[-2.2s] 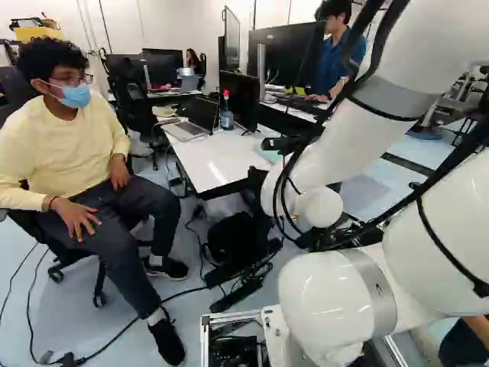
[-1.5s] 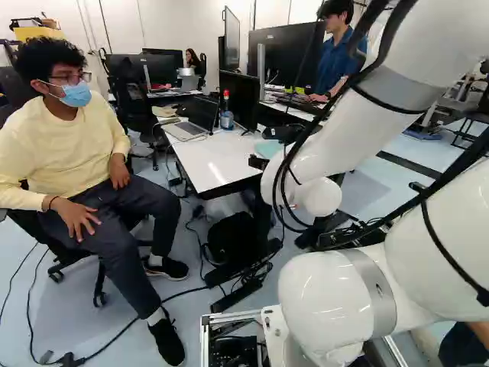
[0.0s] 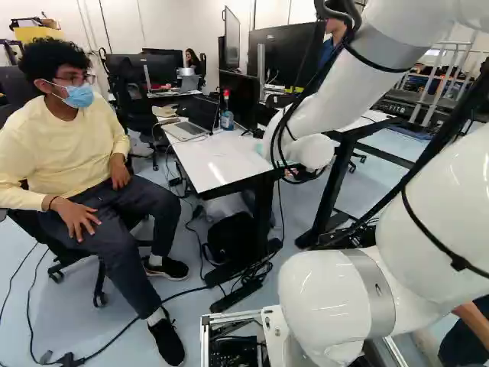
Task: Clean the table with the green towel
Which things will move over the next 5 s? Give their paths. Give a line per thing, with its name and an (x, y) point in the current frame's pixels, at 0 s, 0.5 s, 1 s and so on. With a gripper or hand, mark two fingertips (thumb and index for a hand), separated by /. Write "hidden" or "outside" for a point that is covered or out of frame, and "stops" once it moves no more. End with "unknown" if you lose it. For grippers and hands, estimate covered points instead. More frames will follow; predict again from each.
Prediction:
hand of operator on the right: outside outside outside (455, 271)/(448, 262) (452, 268)/(443, 259) (451, 268)/(440, 259) (451, 268)/(436, 259) (450, 266)/(433, 259) stops
robot's right gripper: (258, 131)/(290, 131) (260, 127)/(291, 128) (261, 128)/(292, 129) (263, 129)/(293, 130) (266, 127)/(295, 127) (266, 130)/(294, 129) (262, 132)/(290, 133) (260, 129)/(285, 132) (259, 133)/(284, 136) (260, 137)/(285, 140) (260, 139)/(284, 142)

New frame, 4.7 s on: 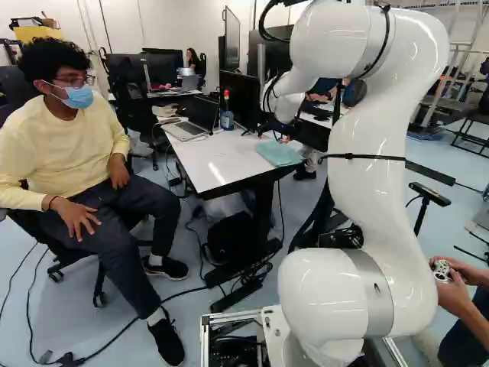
robot's right gripper: (260, 138)/(285, 140) (260, 139)/(284, 142) (260, 142)/(284, 145) (263, 144)/(288, 147) (264, 144)/(288, 147) (264, 146)/(289, 149) (263, 147)/(289, 150) (263, 148)/(289, 151) (265, 149)/(286, 151) (268, 150)/(283, 152) (271, 149)/(279, 150)

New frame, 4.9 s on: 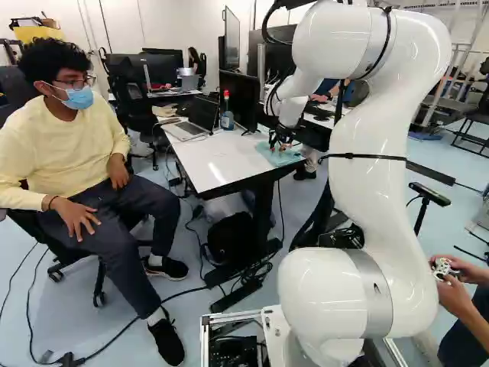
green towel: (279, 153) (278, 153) (278, 153) (276, 152) (271, 147) (264, 140) (255, 134) (245, 128) (238, 125) (233, 127) (227, 128)
robot's right gripper: (270, 150)/(280, 151) (272, 149)/(277, 150) (273, 149)/(276, 149) (273, 143)/(276, 143) (268, 137)/(271, 137) (262, 130)/(266, 130) (253, 122)/(257, 123) (243, 117)/(246, 117) (235, 114)/(239, 114) (229, 116)/(233, 116) (224, 117)/(227, 118)

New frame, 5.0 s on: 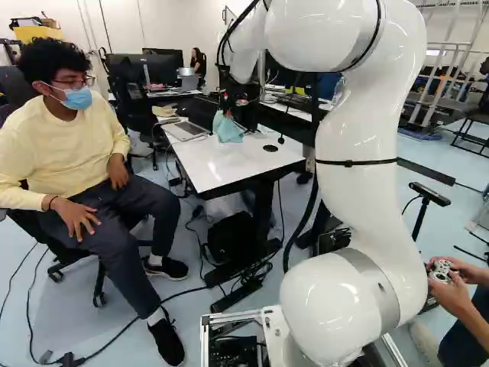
green towel: (227, 128) (223, 128) (220, 129) (219, 135) (218, 140) (217, 146) (217, 150) (217, 152) stops
robot's right gripper: (224, 117)/(227, 118) (217, 117)/(221, 117) (215, 117)/(219, 118) (215, 124)/(219, 124) (213, 129)/(217, 129) (213, 135)/(217, 135) (214, 141)/(217, 141) (214, 145)/(217, 145) (214, 145)/(217, 145) (214, 148)/(218, 148) (214, 151)/(218, 151)

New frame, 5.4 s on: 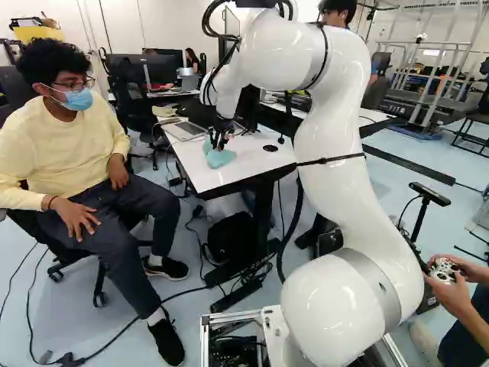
green towel: (219, 155) (224, 157) (229, 154) (223, 151) (215, 154) (219, 157) (223, 155) (227, 154) (227, 153) (221, 155) (219, 155)
robot's right gripper: (214, 152)/(217, 152) (222, 154)/(225, 154) (228, 151)/(231, 151) (220, 148)/(223, 148) (211, 150)/(215, 150) (215, 154)/(218, 154) (225, 155)/(229, 155) (231, 151)/(234, 152) (223, 148)/(226, 148) (215, 150)/(218, 150) (216, 150)/(220, 150)

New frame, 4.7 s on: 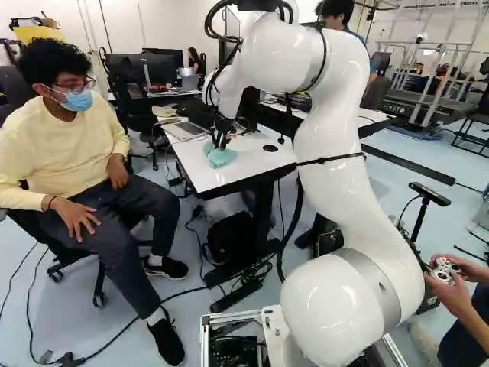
green towel: (219, 155) (219, 154) (219, 151) (219, 146) (220, 141) (220, 135) (222, 131) (222, 131) (222, 132) (221, 138) (221, 141)
hand of operator on the left: (452, 273)/(424, 274) (452, 272)/(424, 274) (452, 273)/(424, 274) (451, 273)/(424, 275) (451, 272)/(425, 276) (451, 273)/(426, 277) (451, 271)/(426, 274) (446, 265)/(425, 261) (429, 261)/(419, 259) (419, 253)/(413, 257) (426, 255)/(414, 255)
hand of operator on the right: (457, 266)/(430, 260) (453, 265)/(431, 259) (451, 265)/(431, 259) (451, 265)/(431, 259) (451, 265)/(431, 259) (451, 265)/(431, 259) (450, 264)/(430, 259) (446, 263)/(427, 255) (437, 258)/(419, 250) (430, 255)/(415, 245) (432, 255)/(414, 245)
robot's right gripper: (216, 151)/(220, 151) (216, 148)/(220, 148) (216, 141)/(220, 141) (216, 134)/(220, 134) (217, 129)/(220, 129) (218, 122)/(222, 123) (218, 119)/(222, 120) (218, 119)/(222, 120) (218, 120)/(222, 121) (218, 126)/(222, 126) (218, 129)/(222, 130)

